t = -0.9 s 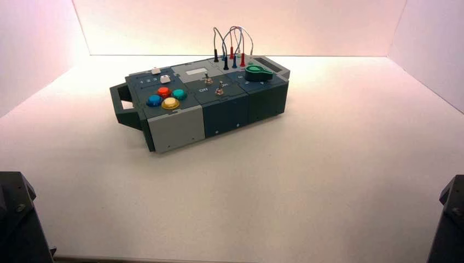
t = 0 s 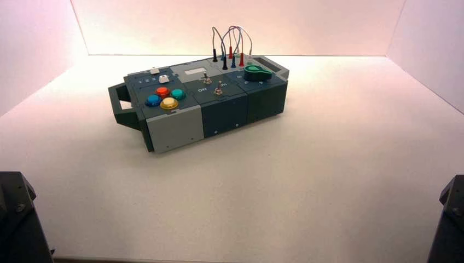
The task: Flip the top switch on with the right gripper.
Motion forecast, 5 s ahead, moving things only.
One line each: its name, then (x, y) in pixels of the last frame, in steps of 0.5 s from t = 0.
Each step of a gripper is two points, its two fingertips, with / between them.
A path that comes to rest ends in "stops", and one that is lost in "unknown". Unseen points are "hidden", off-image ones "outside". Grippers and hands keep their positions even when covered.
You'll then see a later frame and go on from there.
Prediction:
robot's left gripper: outside (87, 5)/(87, 5) (108, 50)/(108, 50) (113, 71)/(113, 71) (115, 88)/(115, 88) (121, 95)/(121, 95) (122, 95)/(122, 95) (127, 96)/(128, 96) stops
robot's right gripper: outside outside outside (225, 19)/(226, 19) (206, 33)/(206, 33) (200, 48)/(200, 48) (197, 62)/(197, 62) (199, 68)/(199, 67) (199, 74)/(200, 74) (202, 74)/(202, 74) (206, 73)/(206, 73)

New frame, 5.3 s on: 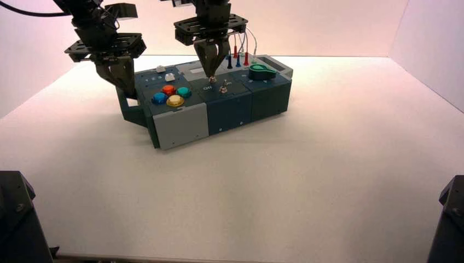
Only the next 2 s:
robot's left gripper: (130, 93)/(130, 93) (131, 94)/(131, 94) (129, 89)/(129, 89) (132, 72)/(132, 72) (130, 53)/(130, 53)
robot's right gripper: (208, 72)/(208, 72) (209, 69)/(209, 69) (217, 48)/(218, 48) (224, 47)/(224, 47) (237, 37)/(237, 36)

